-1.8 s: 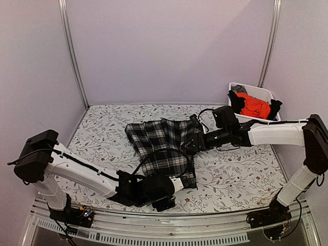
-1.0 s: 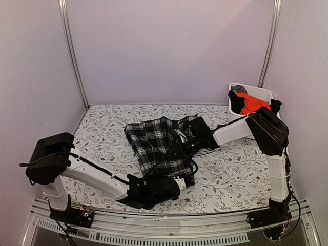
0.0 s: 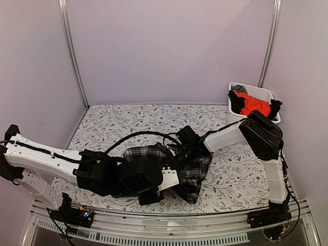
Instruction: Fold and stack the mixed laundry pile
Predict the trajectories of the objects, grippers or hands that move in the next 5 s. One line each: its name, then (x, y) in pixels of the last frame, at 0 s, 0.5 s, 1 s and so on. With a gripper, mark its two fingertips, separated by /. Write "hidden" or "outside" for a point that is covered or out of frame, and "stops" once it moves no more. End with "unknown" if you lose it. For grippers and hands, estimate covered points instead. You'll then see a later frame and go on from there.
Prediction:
black and white plaid garment: (169, 172) (165, 174) (163, 174) (164, 173) (165, 171) (166, 170) (163, 170) (160, 165) (159, 163) (165, 154) (134, 135)
left gripper: (165, 187)/(164, 189) (161, 173)/(160, 175) (156, 157)/(154, 161) (152, 142)/(148, 148) (147, 126)/(141, 135) (155, 151)/(151, 161) (158, 156)/(156, 160) (155, 137)/(152, 142) (149, 158)/(147, 167) (158, 158)/(155, 163) (128, 138)/(127, 143)
right gripper: (165, 164)/(168, 167) (173, 162)/(176, 165) (177, 159)/(180, 162) (178, 154)/(182, 158) (178, 149)/(184, 154) (169, 152)/(174, 158) (175, 155)/(178, 158) (174, 138)/(178, 142) (182, 142)/(188, 146) (191, 142)/(196, 146) (194, 142)/(197, 146)

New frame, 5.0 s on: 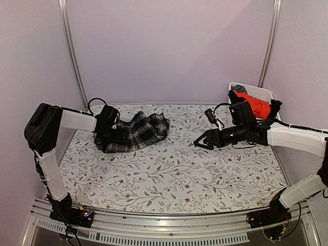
black and white plaid garment: (132, 133) (124, 133) (121, 133) (122, 128) (125, 122) (127, 116) stops
red t-shirt: (254, 107) (254, 107) (254, 107) (254, 107) (254, 107) (254, 107) (253, 107) (250, 102) (243, 92) (195, 92) (166, 164)
left gripper: (127, 136)/(125, 141) (137, 126)/(134, 133) (136, 140)/(135, 147) (132, 132)/(132, 140) (129, 116)/(128, 124) (126, 99)/(124, 109) (122, 97)/(119, 106) (117, 97)/(114, 107) (112, 95)/(109, 106) (115, 100)/(111, 111) (130, 125)/(124, 133)
right gripper: (194, 142)/(197, 146) (194, 142)/(197, 146) (194, 142)/(197, 145) (203, 128)/(207, 132) (215, 111)/(219, 116) (226, 93)/(231, 100) (243, 99)/(245, 105) (249, 96)/(250, 101) (246, 81)/(247, 83) (209, 76)/(210, 79) (201, 134)/(204, 138)

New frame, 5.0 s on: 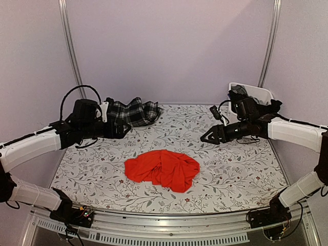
red t-shirt: (164, 169) (164, 169) (164, 168) (161, 144) (158, 173) (159, 180) (159, 180) (159, 180) (162, 178) (174, 171) (172, 174)
left gripper: (131, 127)/(125, 134) (140, 166)/(134, 172) (143, 172)/(140, 178) (127, 122)/(126, 125) (152, 119)/(147, 123) (142, 159)/(138, 163) (132, 180)/(128, 183) (128, 184)/(125, 188) (127, 179)/(125, 182) (139, 168)/(136, 171) (151, 177)/(150, 179)
right gripper: (200, 138)/(203, 141) (175, 161)/(179, 164) (174, 163)/(177, 166) (178, 142)/(180, 144) (184, 138)/(181, 147) (175, 147)/(178, 153) (155, 169)/(153, 184) (154, 181)/(152, 188) (156, 172)/(157, 175) (165, 163)/(167, 166) (168, 173)/(170, 176)

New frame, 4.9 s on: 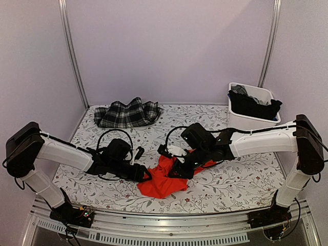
red t-shirt: (172, 174) (172, 173) (167, 163) (182, 140) (176, 145) (171, 150) (171, 150) (172, 151) (175, 155) stops
left gripper: (152, 177)/(150, 179) (146, 176)/(145, 178) (125, 151)/(124, 153) (111, 137)/(110, 139) (116, 145)/(115, 147) (120, 149)/(119, 151) (120, 146)/(119, 149) (125, 155)/(124, 158) (137, 181)/(134, 184) (139, 199)/(136, 202) (147, 189)/(146, 191)
right gripper: (168, 174)/(170, 177) (168, 165)/(170, 167) (184, 118)/(185, 120) (208, 78)/(209, 80) (197, 93)/(200, 98) (195, 137)/(199, 141) (197, 168)/(200, 171) (199, 166)/(201, 168) (217, 154)/(218, 156) (226, 147)/(226, 149) (227, 142)/(227, 144)

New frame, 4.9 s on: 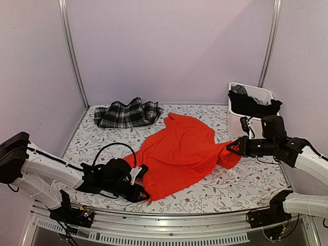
red t-shirt: (177, 156) (177, 144) (179, 138) (170, 120) (178, 130) (171, 147) (170, 151) (170, 151) (170, 147) (181, 111) (171, 117)
left gripper: (150, 196)/(149, 198) (130, 143)/(129, 145) (116, 119)/(115, 121) (110, 96)/(110, 98) (118, 134)/(117, 137) (118, 150)/(116, 154) (124, 156)/(121, 159) (129, 160)/(127, 162) (122, 143)/(121, 145) (84, 70)/(84, 72) (93, 55)/(93, 57)
right gripper: (226, 147)/(227, 149) (232, 112)/(232, 114) (230, 94)/(231, 96) (223, 72)/(223, 74) (222, 122)/(223, 124) (221, 159)/(222, 162) (220, 168)/(221, 170) (220, 168)/(221, 170) (221, 155)/(222, 158) (244, 73)/(245, 75) (233, 56)/(234, 58)

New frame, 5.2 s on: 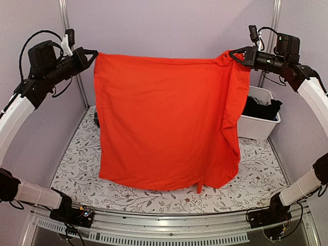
red t-shirt: (168, 119) (165, 56) (165, 100) (168, 103) (161, 130) (163, 139) (166, 146) (166, 144) (166, 145) (166, 153) (166, 159)
left gripper: (97, 52)/(97, 54) (97, 24)/(96, 25) (103, 96)/(103, 97) (95, 92)/(94, 94) (97, 140)/(97, 142) (98, 159)/(97, 161) (97, 166)/(96, 168) (101, 156)/(100, 158) (103, 157)/(102, 159) (105, 177)/(104, 179) (106, 174)/(105, 177)
right gripper: (229, 52)/(229, 54) (222, 23)/(223, 25) (205, 96)/(206, 97) (212, 97)/(212, 99) (214, 146)/(214, 148) (218, 163)/(219, 165) (217, 174)/(218, 176) (214, 162)/(215, 164) (214, 166)/(215, 168) (219, 185)/(220, 187) (217, 181)/(218, 183)

